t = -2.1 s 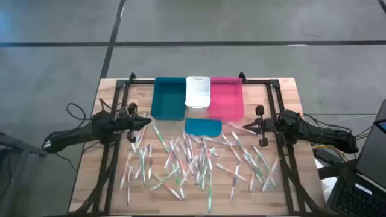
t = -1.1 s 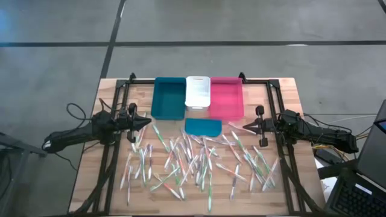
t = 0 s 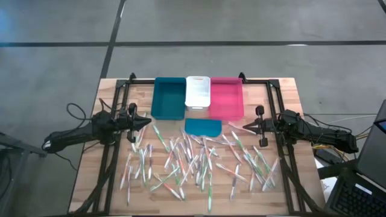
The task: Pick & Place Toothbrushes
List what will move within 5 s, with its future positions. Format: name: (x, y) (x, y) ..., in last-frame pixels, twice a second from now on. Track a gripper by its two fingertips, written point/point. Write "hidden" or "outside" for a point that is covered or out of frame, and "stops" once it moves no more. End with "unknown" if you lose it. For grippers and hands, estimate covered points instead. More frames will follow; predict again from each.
robot's right gripper: (242, 127)/(242, 127) (249, 120)/(249, 120) (242, 116)/(242, 115) (235, 109)/(235, 109) (220, 108)/(220, 107) (220, 106)/(220, 106) (227, 113)/(227, 113) (241, 119)/(241, 118) (244, 122)/(244, 122) (244, 129)/(245, 129) (235, 137)/(235, 137)

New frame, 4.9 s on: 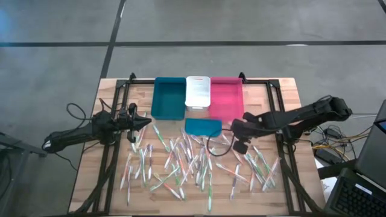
robot's right gripper: (234, 135)/(235, 135) (239, 141)/(239, 141) (239, 137)/(239, 137) (241, 137)/(241, 136) (243, 135)/(247, 130) (245, 131)/(249, 125) (246, 134)/(249, 128) (247, 135)/(250, 129) (242, 135)/(245, 130) (235, 144)/(237, 140) (234, 150)/(235, 148)

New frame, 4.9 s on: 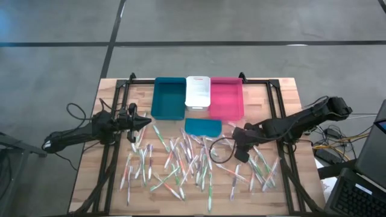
robot's right gripper: (235, 148)/(236, 146) (231, 158)/(231, 157) (236, 166)/(236, 166) (236, 160)/(236, 160) (253, 169)/(253, 169) (254, 172)/(258, 168) (252, 169)/(258, 164) (250, 171)/(253, 168) (251, 169)/(253, 167) (251, 170)/(252, 169) (245, 170)/(245, 170)

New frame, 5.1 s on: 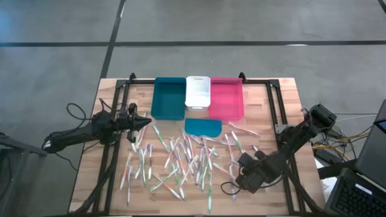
pale purple wrapped toothbrush: hidden (236, 160) (229, 141) (227, 117) (229, 100) (228, 95) (230, 94) (233, 99) stops
robot's right gripper: (243, 169)/(243, 169) (233, 156)/(234, 155) (226, 136)/(226, 135) (222, 110)/(223, 110) (223, 90)/(223, 90) (225, 87)/(226, 86) (229, 92)/(230, 92) (232, 95)/(233, 95) stops

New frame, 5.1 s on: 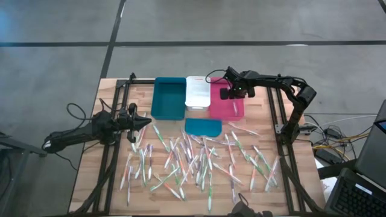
robot's right gripper: (231, 98)/(234, 98) (225, 94)/(230, 93) (224, 89)/(228, 89) (227, 91)/(229, 91) (232, 101)/(233, 101) (247, 115)/(247, 115) (252, 125)/(252, 125) (246, 130)/(247, 126) (243, 132)/(244, 127) (244, 132)/(245, 129) (245, 132)/(245, 131)

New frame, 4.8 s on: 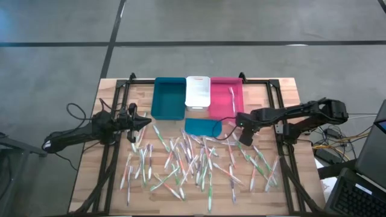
pink wrapped toothbrush: (243, 129) (243, 130) (243, 130) (238, 127) (229, 116) (213, 107) (197, 97) (195, 87) stops
robot's right gripper: (244, 133)/(245, 130) (244, 131)/(244, 131) (243, 133)/(243, 133) (239, 129)/(239, 129) (229, 120)/(229, 119) (214, 110)/(214, 110) (198, 99)/(198, 98) (195, 88)/(195, 87) stops

